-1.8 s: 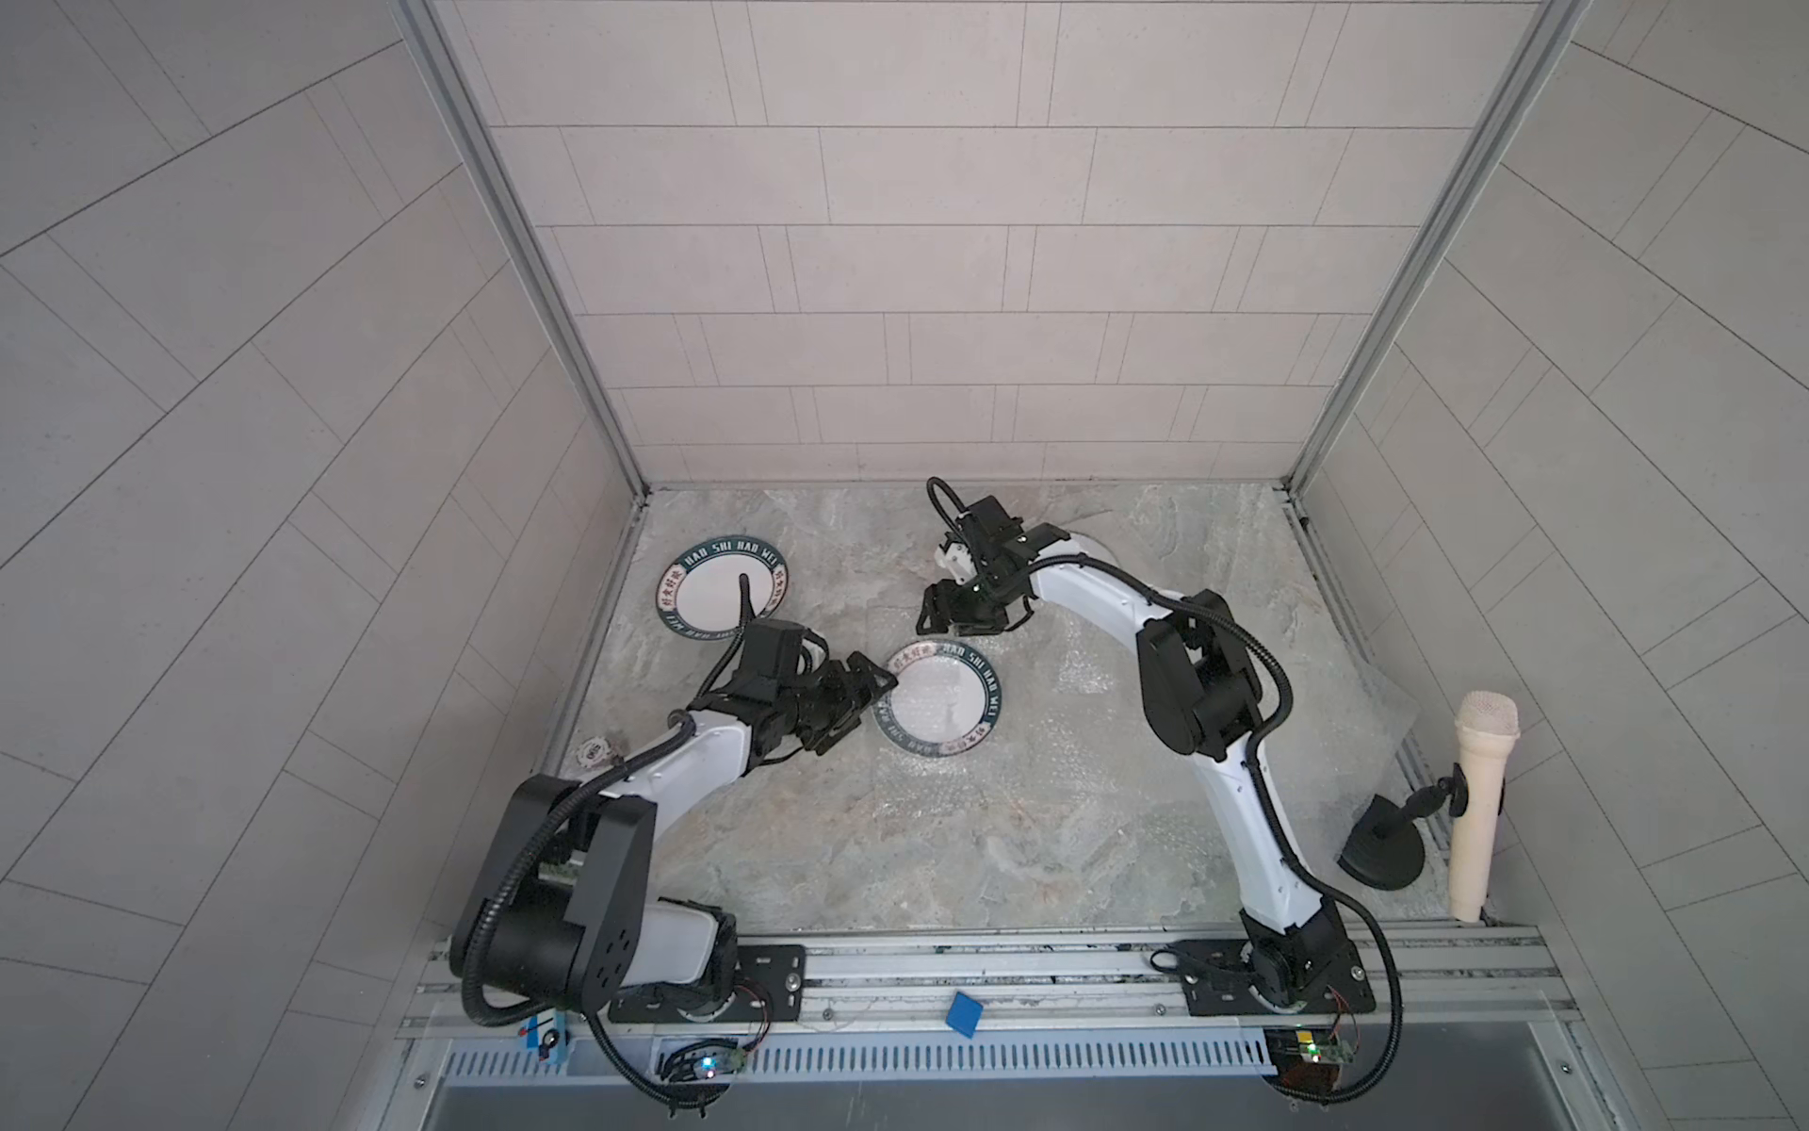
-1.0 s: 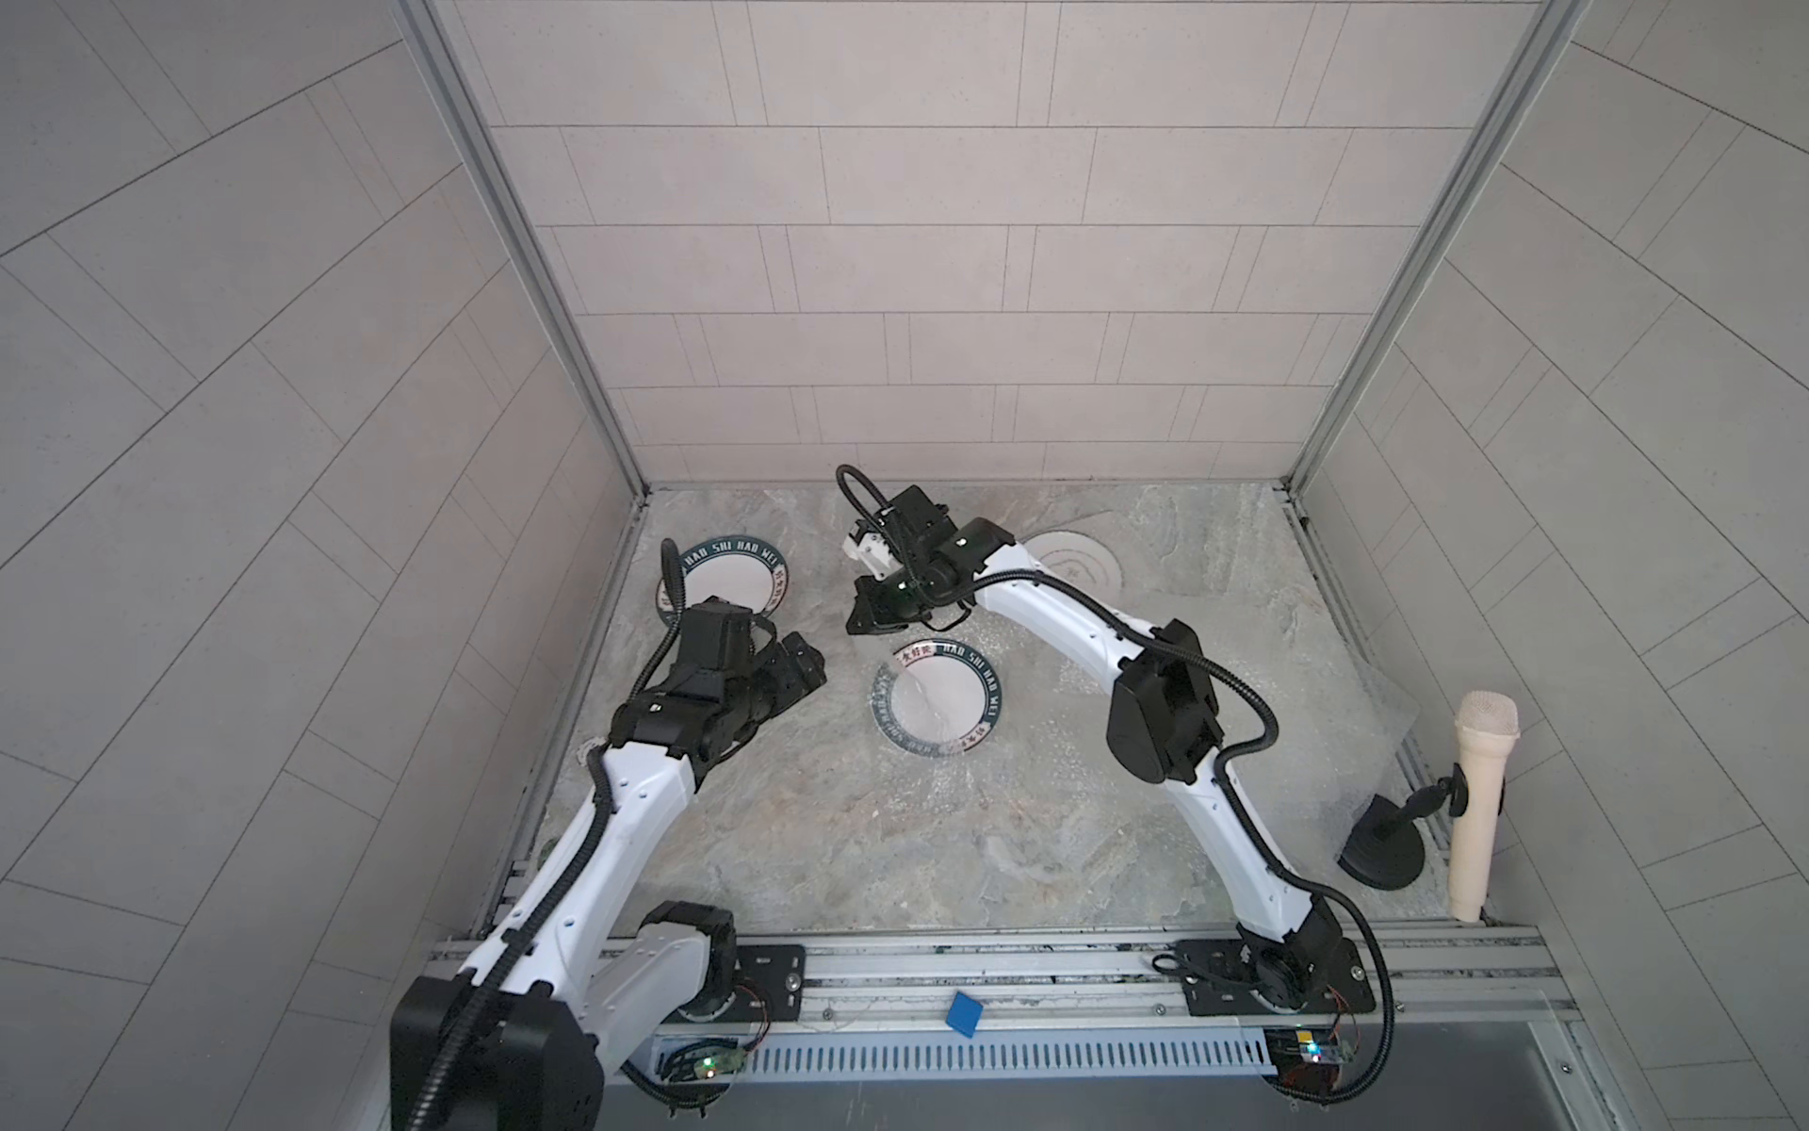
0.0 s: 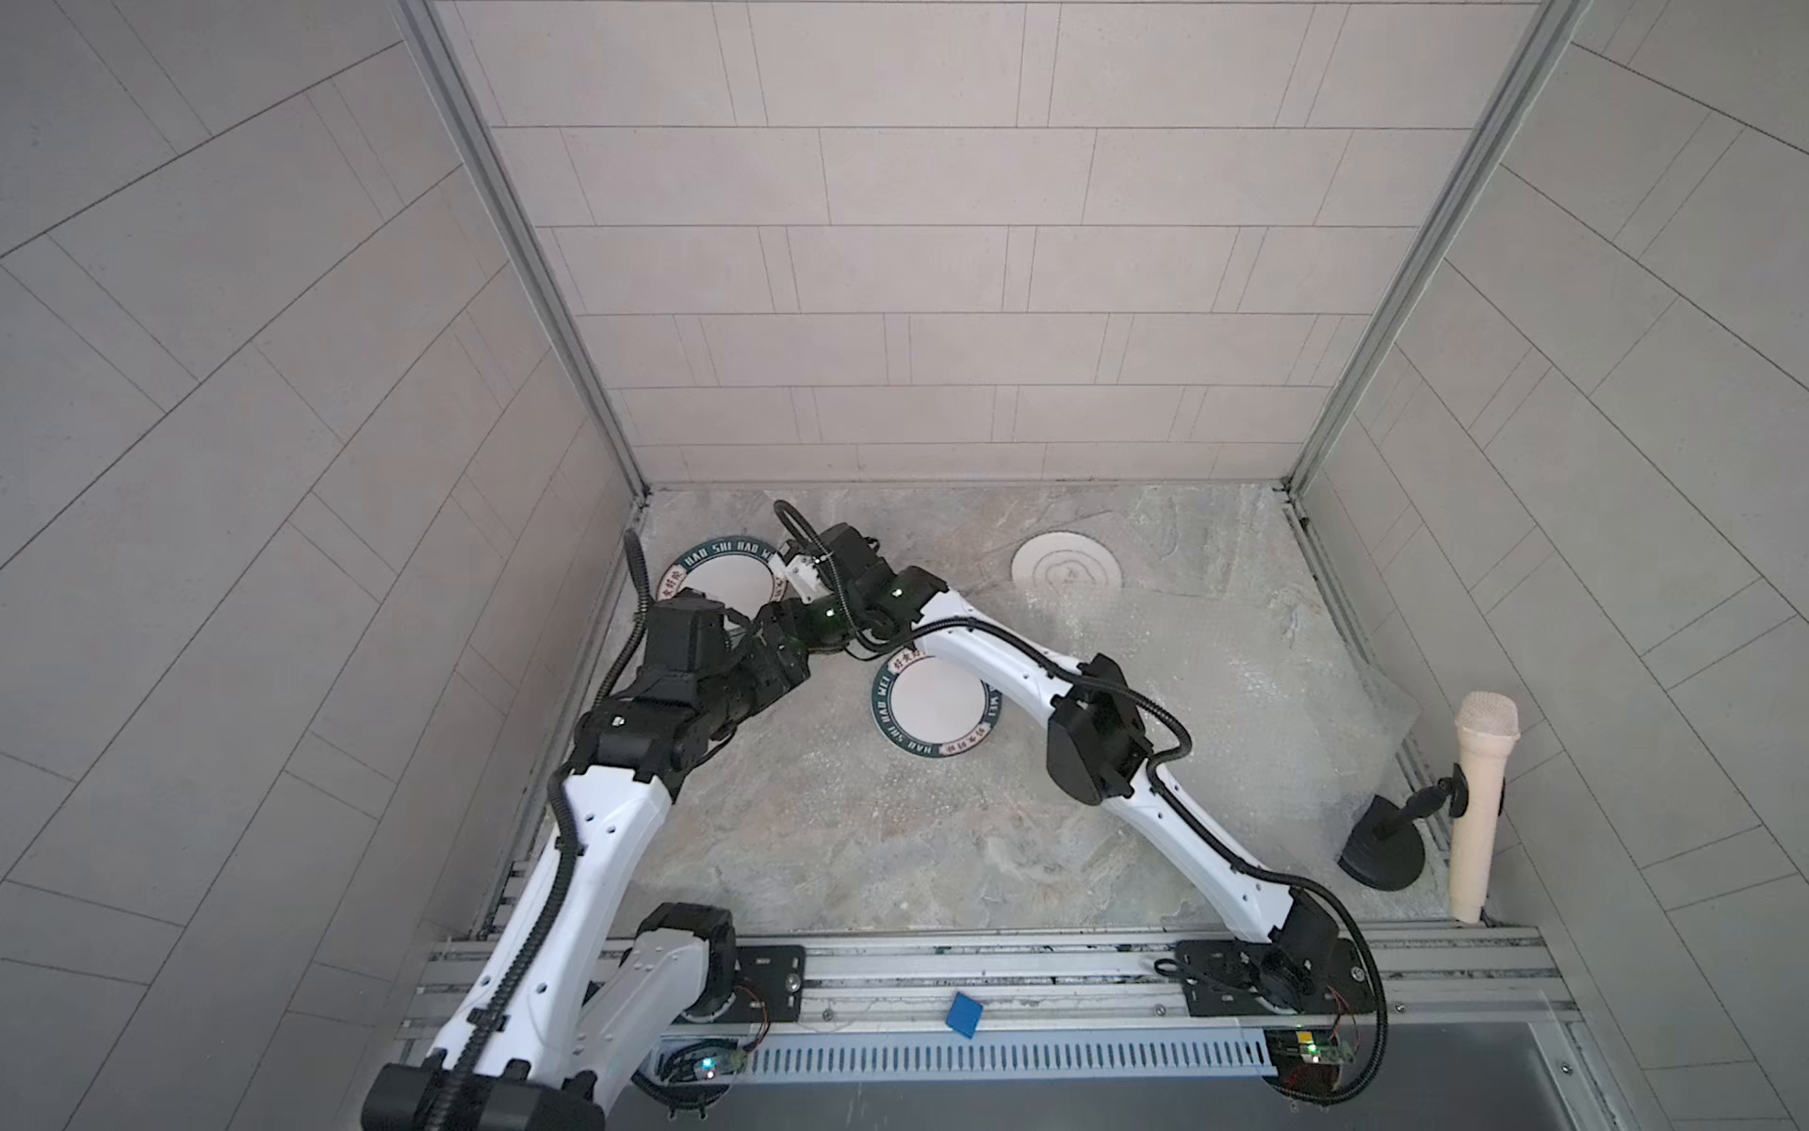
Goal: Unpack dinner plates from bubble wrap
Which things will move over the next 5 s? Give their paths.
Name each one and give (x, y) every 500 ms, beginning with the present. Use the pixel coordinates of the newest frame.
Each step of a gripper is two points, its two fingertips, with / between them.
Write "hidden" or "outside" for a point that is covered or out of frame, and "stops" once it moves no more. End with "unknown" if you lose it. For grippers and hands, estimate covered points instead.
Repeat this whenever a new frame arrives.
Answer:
green-rimmed dinner plate: (936, 696) (936, 696) (939, 693) (943, 690) (947, 687) (861, 613) (778, 555) (726, 563) (726, 578) stops
left gripper: (808, 667)/(797, 631) (853, 670)/(821, 704) (869, 676)/(841, 715) (879, 685)/(862, 711) (887, 693)/(882, 707) (809, 638)/(803, 653) (737, 593)/(731, 610) (698, 593)/(693, 610) (698, 598)/(695, 618) (700, 589)/(690, 627) (709, 589)/(694, 638)
right gripper: (777, 639)/(791, 647) (881, 568)/(912, 574) (930, 588)/(964, 594) (970, 635)/(1002, 641) (1006, 679)/(1037, 684) (1008, 674)/(1044, 680) (1011, 674)/(1052, 680) (1021, 688)/(1066, 699) stops

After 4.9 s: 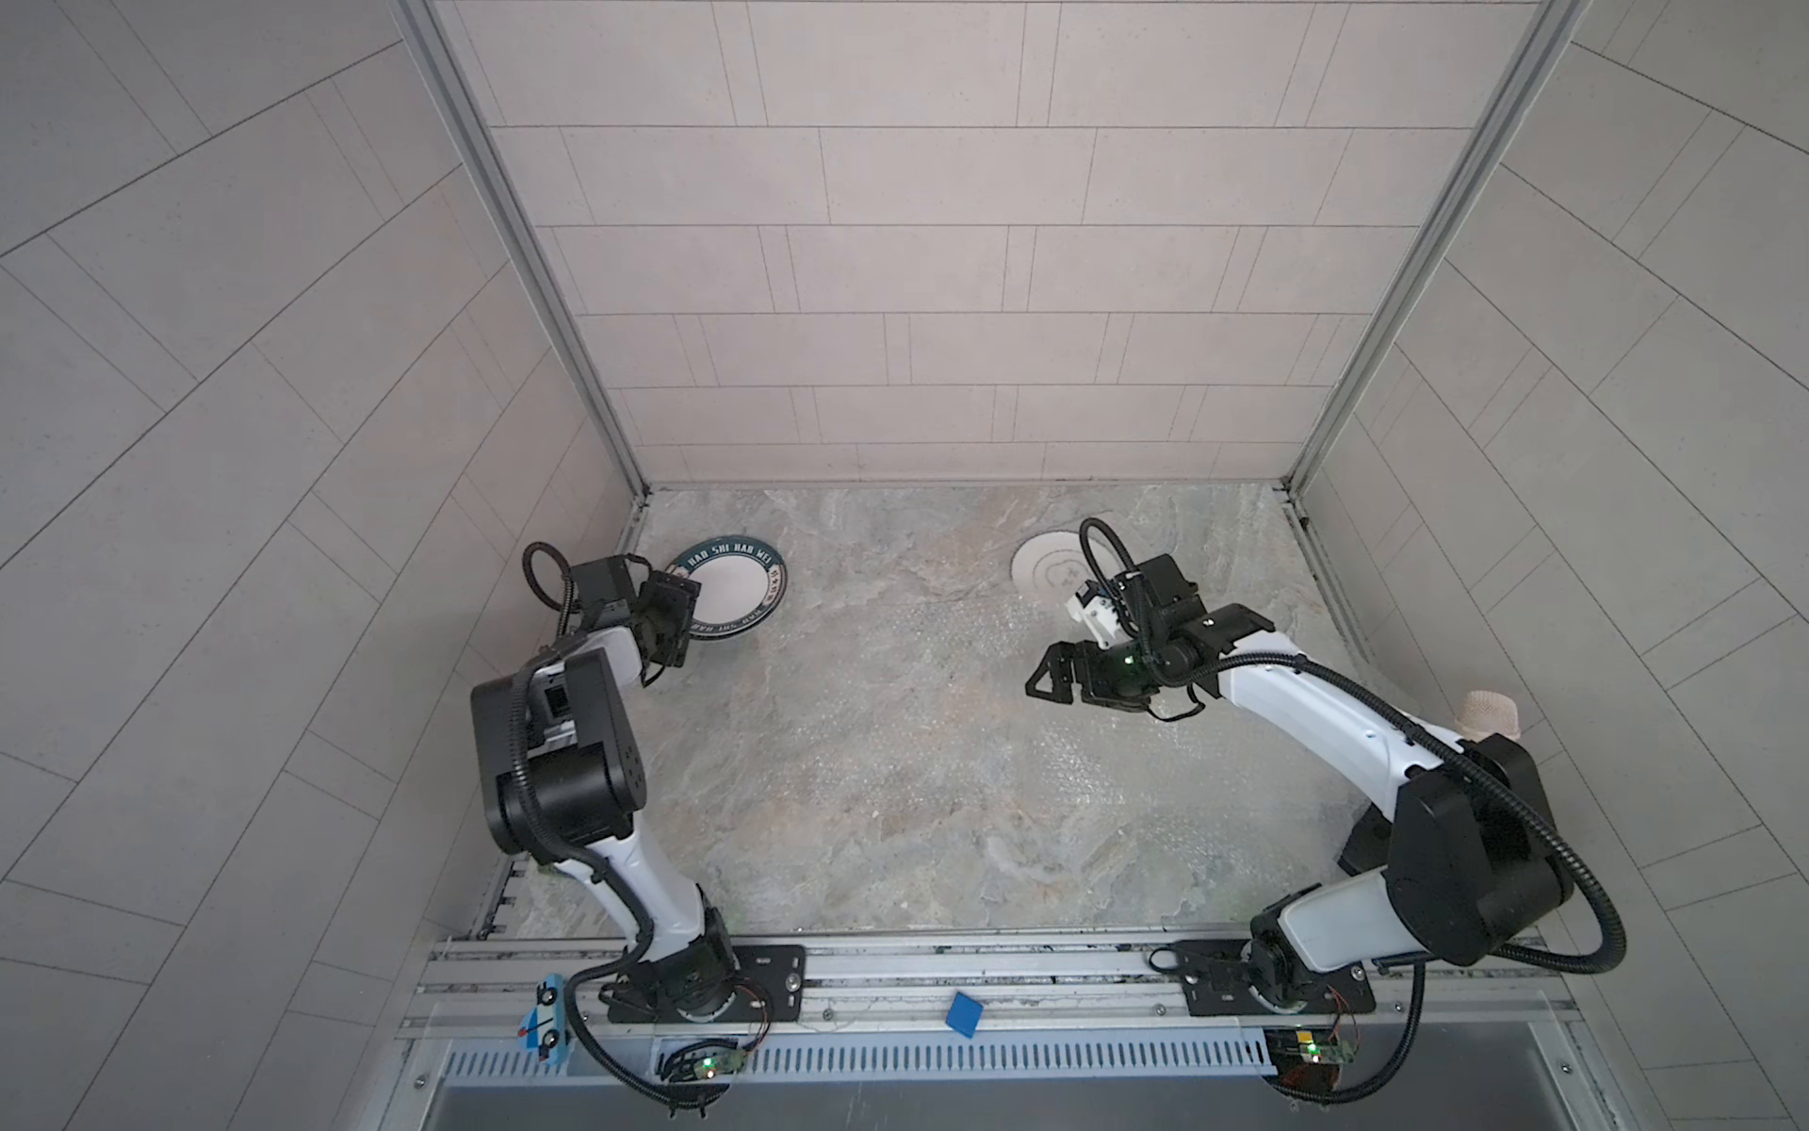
left gripper: (701, 582)/(687, 633) (740, 617)/(725, 655) (778, 652)/(762, 677) (817, 687)/(800, 698) (760, 673)/(745, 687) (698, 659)/(687, 676) (815, 689)/(807, 706) (931, 720)/(927, 737) (1005, 707)/(1001, 720) (1032, 664)/(1026, 673) (1020, 647)/(978, 684)
right gripper: (1026, 690)/(1071, 701) (1028, 683)/(1073, 695) (1030, 677)/(1075, 688) (1032, 670)/(1077, 681) (1049, 651)/(1089, 665) (1068, 631)/(1102, 647) (1080, 622)/(1122, 647) (1092, 614)/(1142, 647) (1100, 601)/(1152, 639) (1108, 585)/(1156, 625) (1091, 568)/(1136, 599)

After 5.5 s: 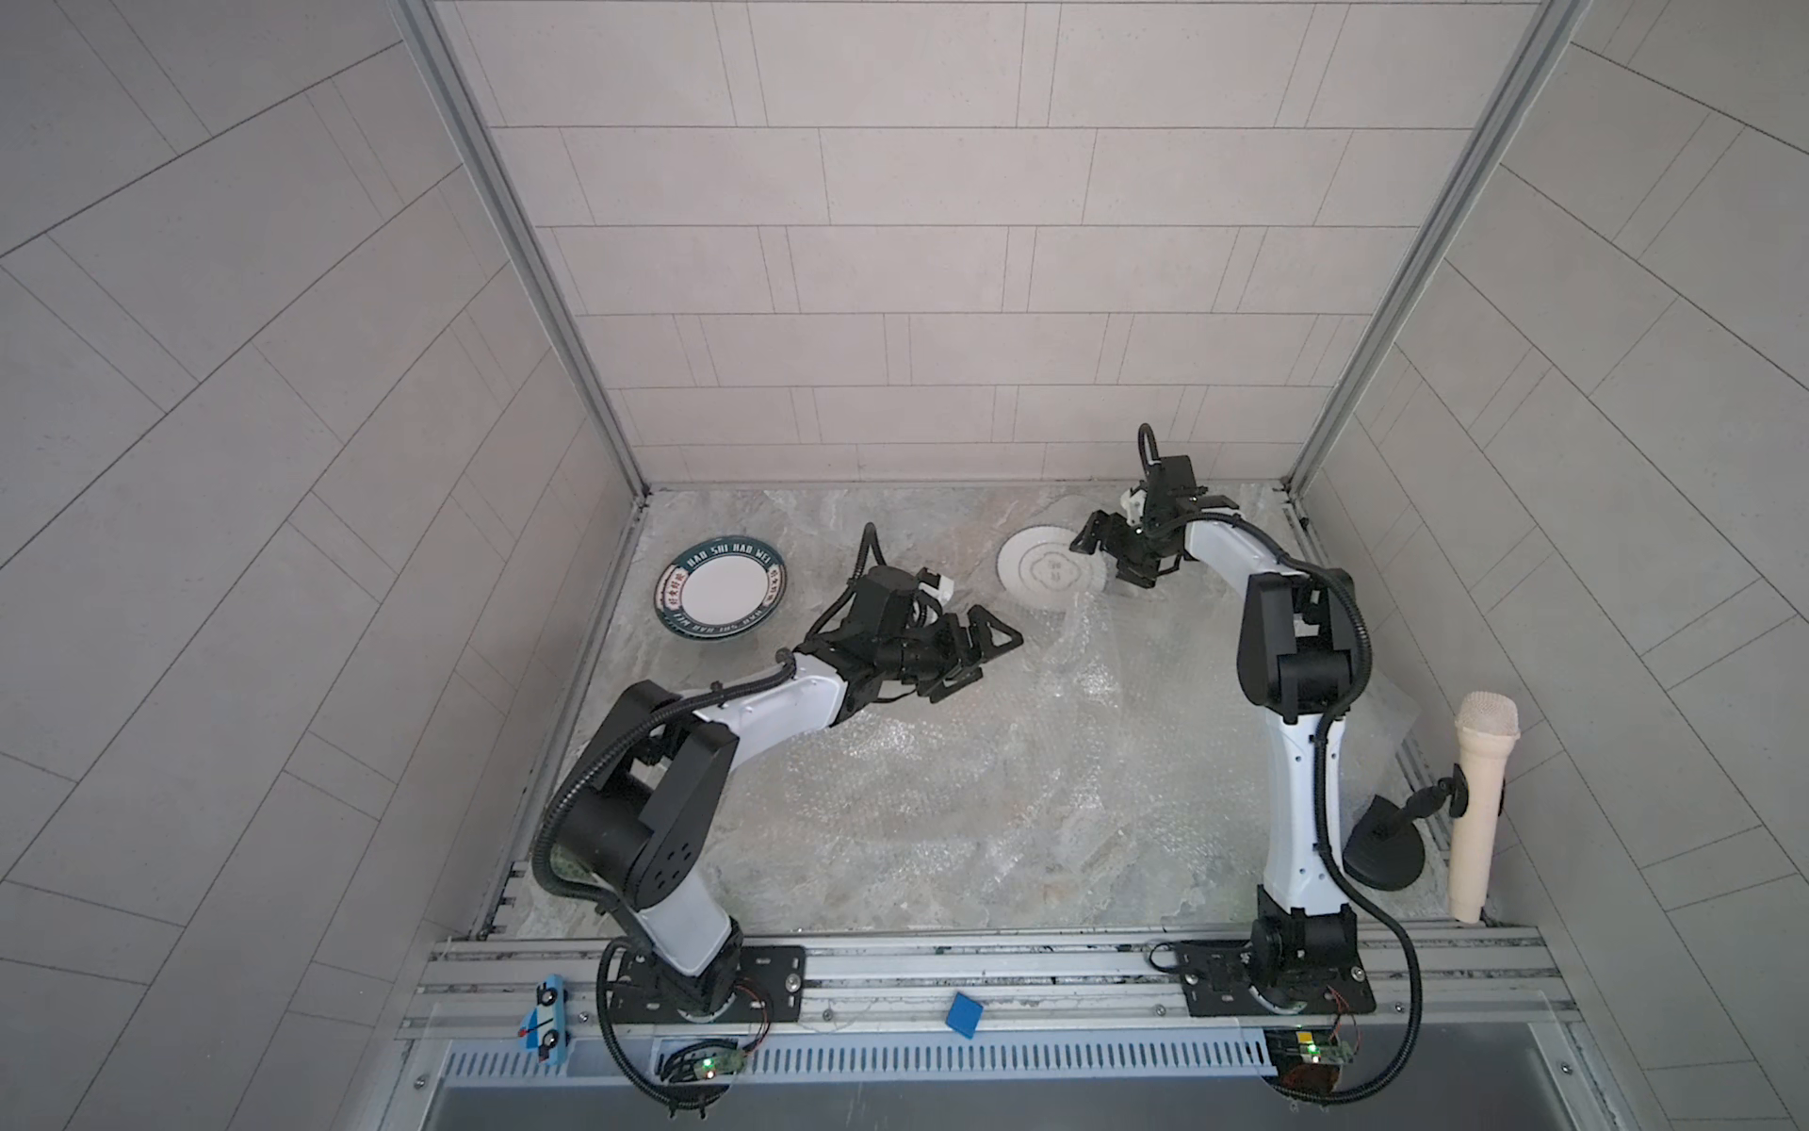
white plate with black rings: (1052, 568) (1050, 568) (1045, 566) (1035, 560) (1037, 519) (1021, 625) (1003, 705) (986, 721) stops
clear bubble wrap sheet: (1057, 574) (1055, 574) (1051, 571) (1041, 565) (1035, 522) (1021, 626) (1003, 705) (986, 724) stops
left gripper: (1023, 639)/(981, 676) (1023, 641)/(981, 679) (1009, 637)/(967, 678) (975, 626)/(932, 668) (933, 609)/(888, 654) (912, 618)/(869, 661) (920, 654)/(876, 692) (972, 698)/(924, 727) (996, 704)/(951, 727) stops
right gripper: (1071, 546)/(1117, 574) (1073, 567)/(1106, 585) (1075, 574)/(1098, 585) (1079, 560)/(1093, 569) (1085, 516)/(1096, 527) (1078, 613)/(1087, 622) (1059, 685)/(1067, 693) (1037, 696)/(1046, 704) (1043, 690)/(1064, 696) (1054, 738)/(1077, 744) (1052, 731)/(1063, 739)

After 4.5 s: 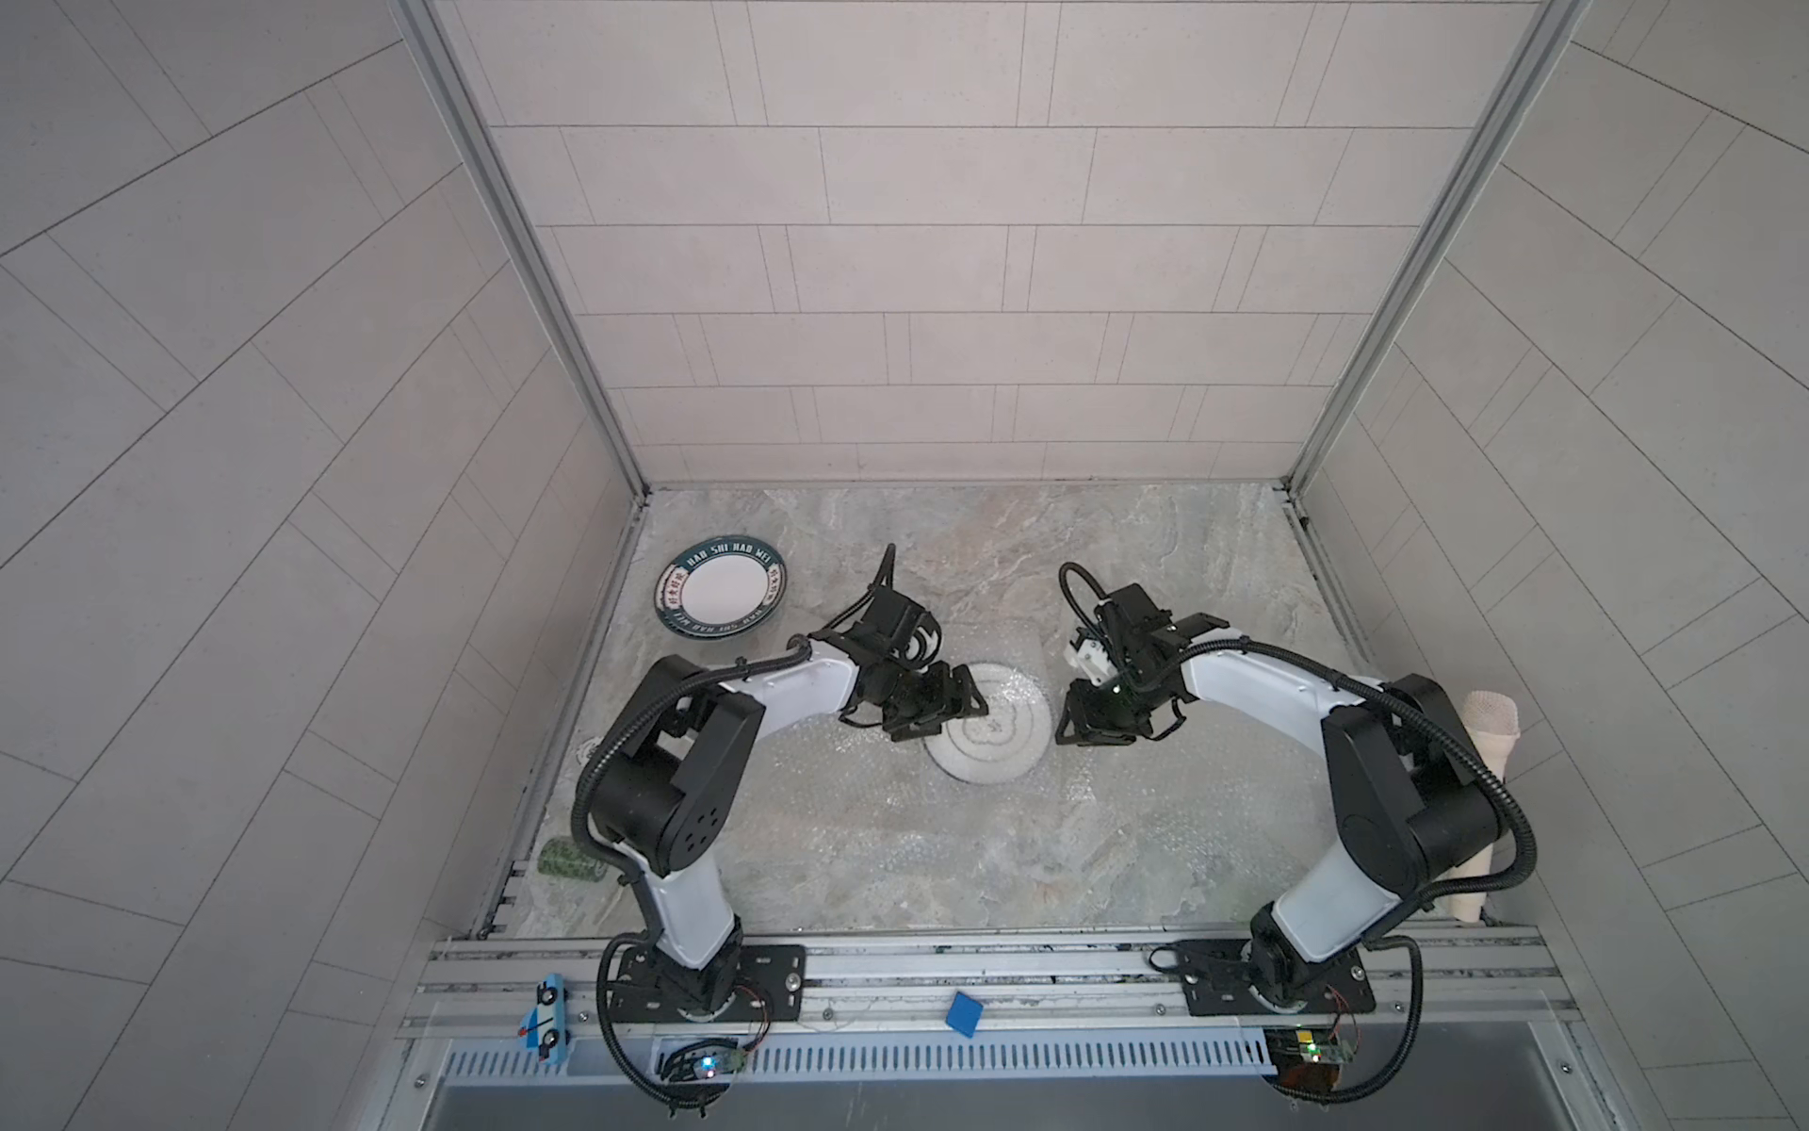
clear bubble wrap sheet: (986, 724) (986, 724) (975, 724) (961, 724) (943, 724) stops
left gripper: (989, 710)/(941, 732) (987, 710)/(939, 732) (942, 675)/(903, 700) (887, 631)/(858, 660) (834, 604)/(811, 633) (825, 606)/(793, 646) (918, 666)/(875, 700) (941, 700)/(896, 731) (941, 718)/(896, 749) stops
right gripper: (1054, 738)/(1077, 744) (1052, 731)/(1063, 739) (986, 722)/(995, 729) (905, 712)/(913, 718) (824, 715)/(833, 721) (813, 702)/(851, 703) (950, 705)/(984, 714) (979, 756)/(1002, 765) (976, 805)/(990, 811) stops

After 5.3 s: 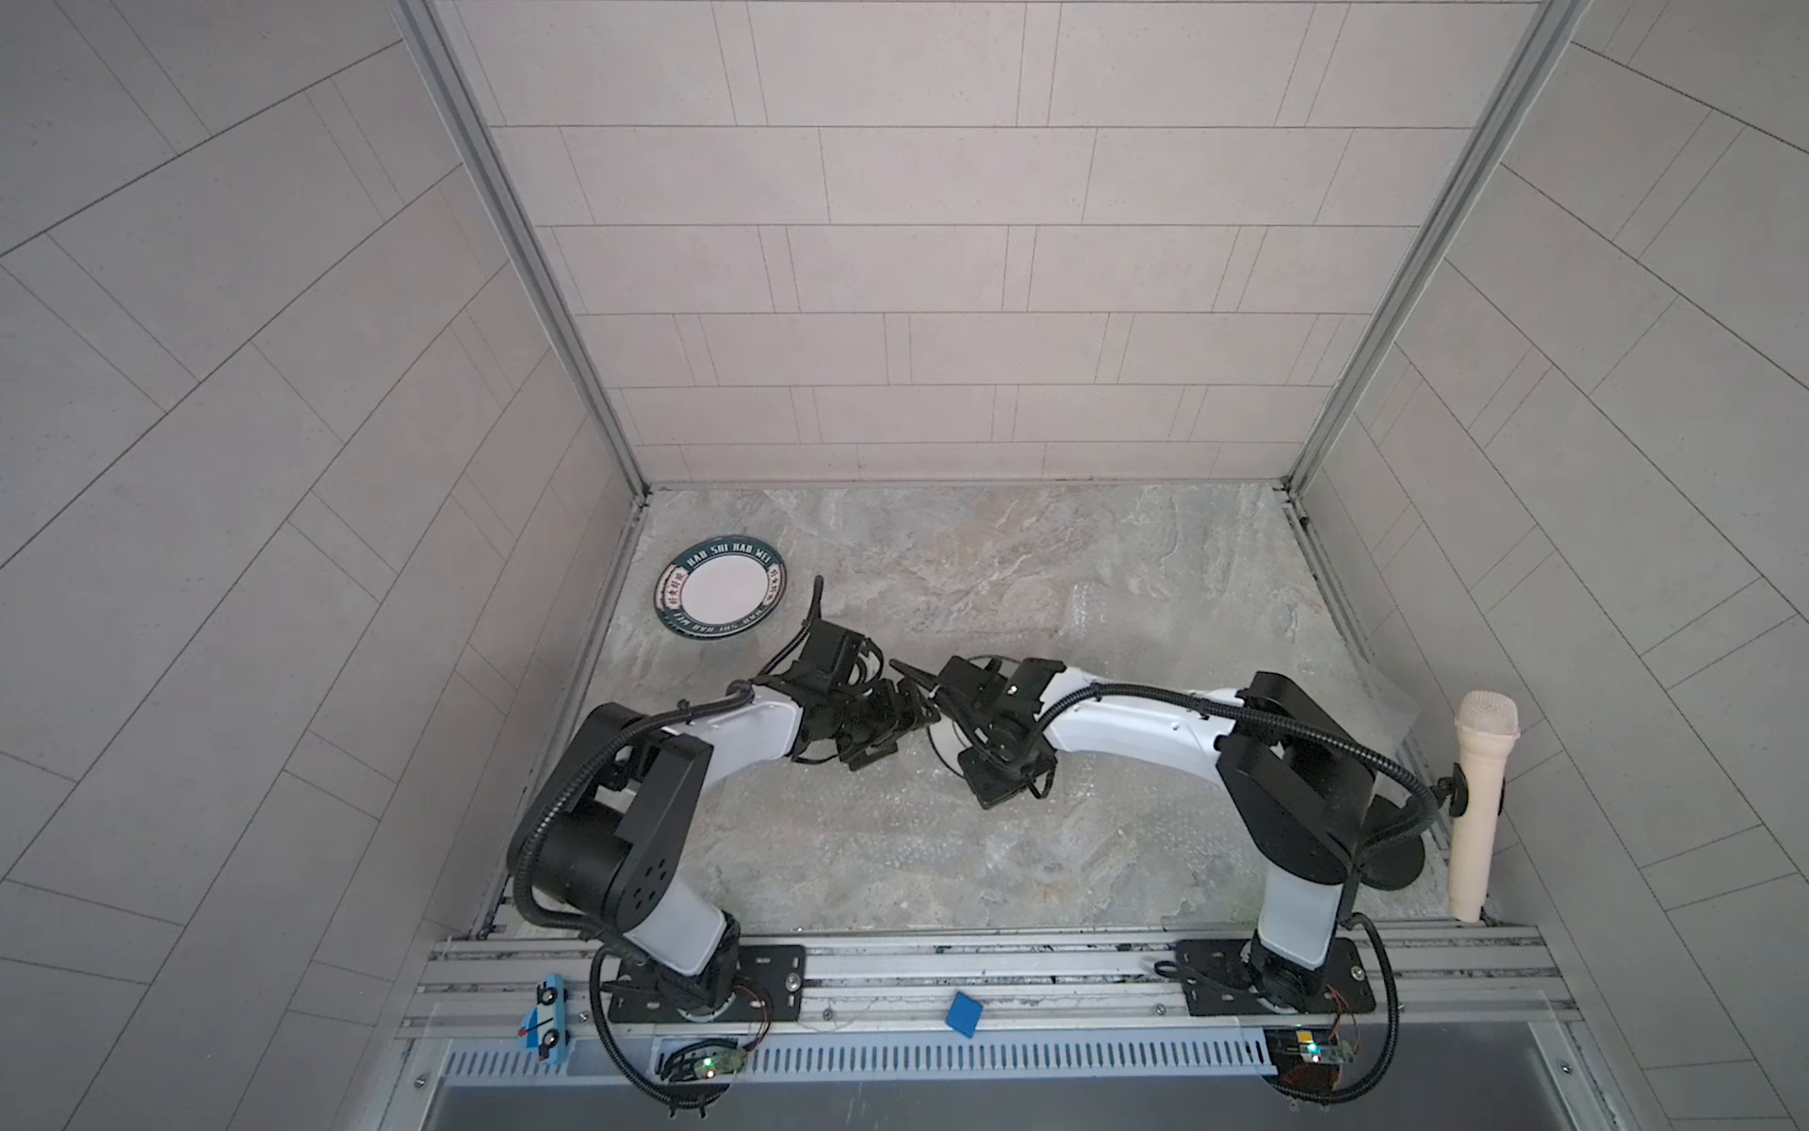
clear bubble wrap sheet: (930, 724) (930, 724) (930, 724) (930, 724) (942, 724) (971, 725) (989, 727) stops
left gripper: (941, 718)/(896, 749) (939, 716)/(896, 749) (939, 713)/(896, 747) (936, 713)/(894, 746) (937, 713)/(895, 746) (946, 711)/(904, 745) (962, 701)/(916, 730) (965, 698)/(928, 720) (960, 705)/(937, 721) stops
right gripper: (978, 803)/(989, 809) (974, 815)/(985, 819) (975, 816)/(986, 821) (977, 814)/(989, 820) (1014, 766)/(1025, 774) (1075, 747)/(1085, 757) (1123, 732)/(1136, 742) (1078, 715)/(1100, 728) (1016, 715)/(1045, 732) (1019, 710)/(1049, 727) (1029, 681)/(1058, 701)

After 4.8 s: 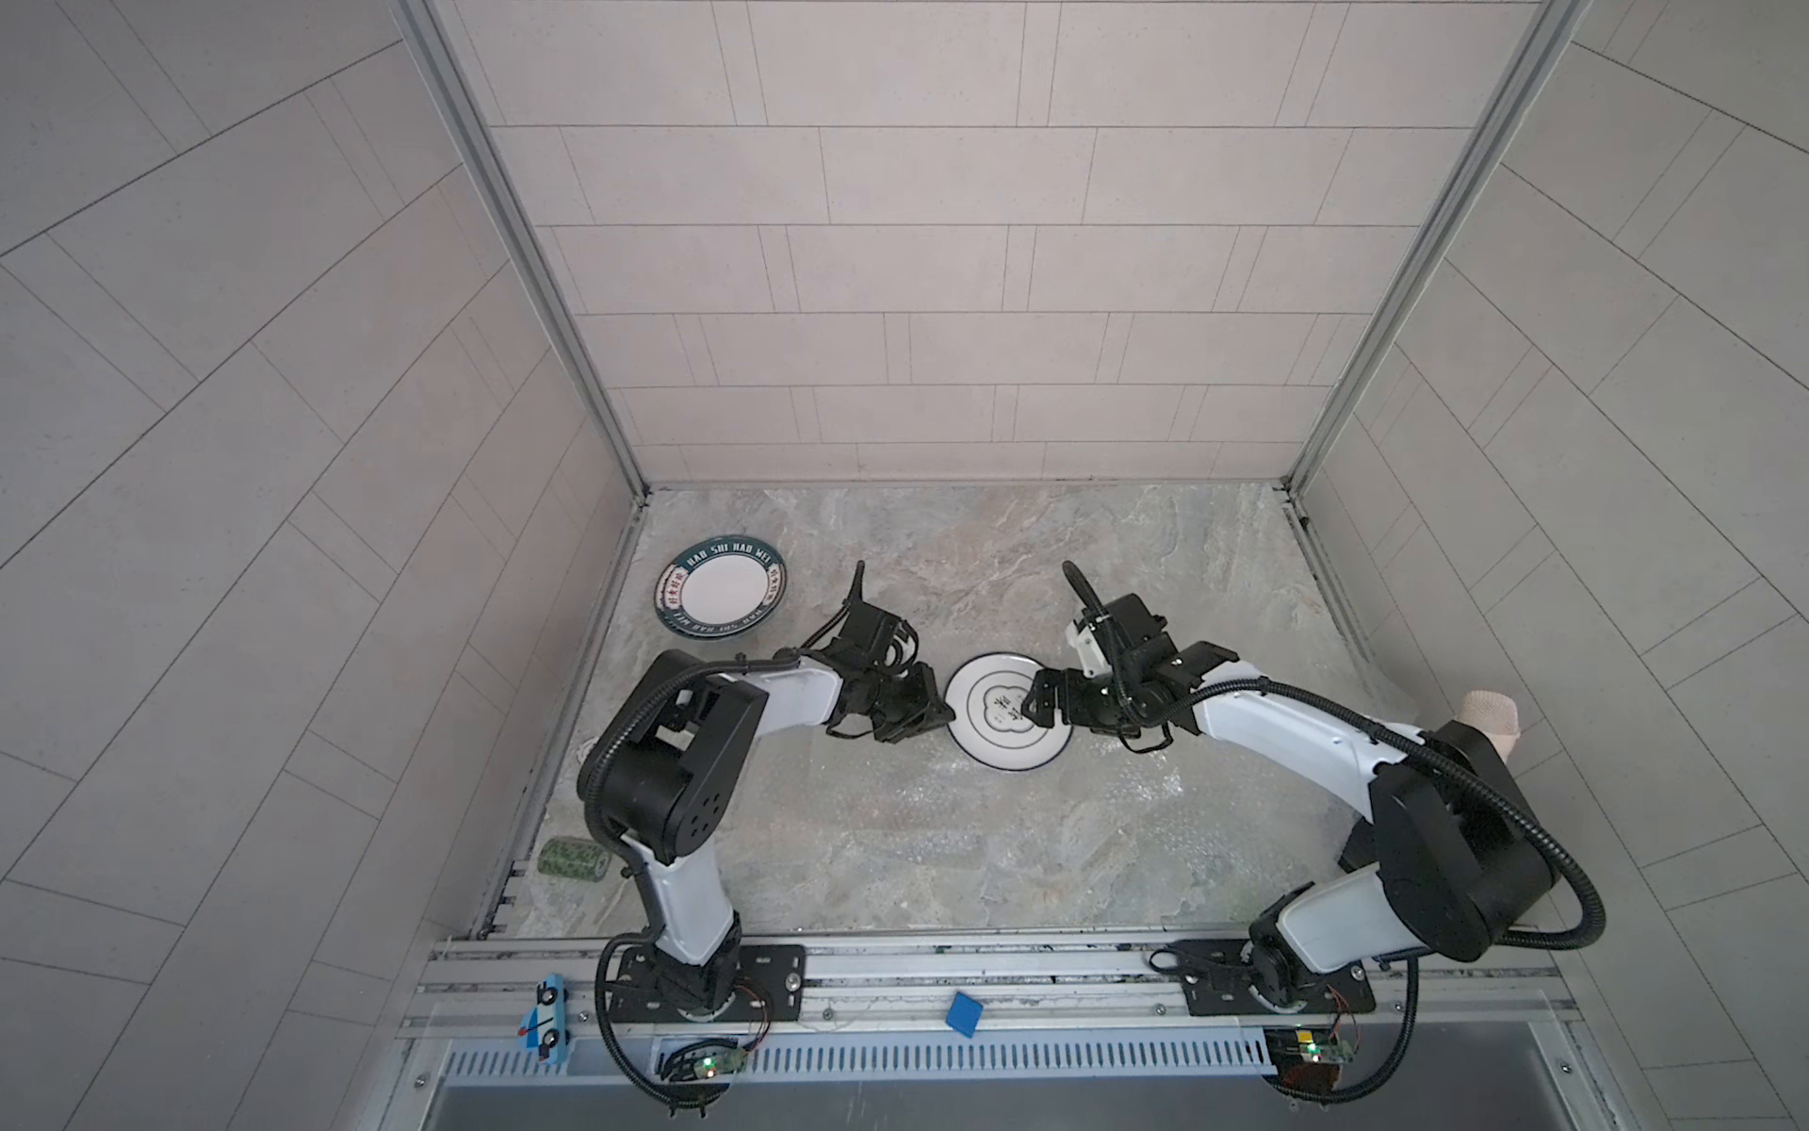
white plate with black rings: (1009, 710) (1009, 693) (882, 591) (743, 560) (721, 572) (723, 575) (722, 579) (720, 585) stops
left gripper: (955, 713)/(947, 721) (953, 698)/(945, 709) (839, 621)/(831, 636) (718, 598)/(713, 615) (696, 602)/(693, 619) (697, 602)/(695, 619) (703, 595)/(694, 628) (704, 583)/(683, 642) (720, 586)/(692, 638) (829, 641)/(793, 675) (887, 664)/(841, 697)
right gripper: (1020, 710)/(1049, 727) (1042, 639)/(1072, 663) (1033, 614)/(1071, 640) (1015, 631)/(1060, 659) (1015, 645)/(1063, 670) (1015, 647)/(1063, 672) (1015, 649)/(1063, 673) (1015, 650)/(1063, 674) (1021, 650)/(1066, 674) (1040, 647)/(1082, 667) (1067, 647)/(1105, 665)

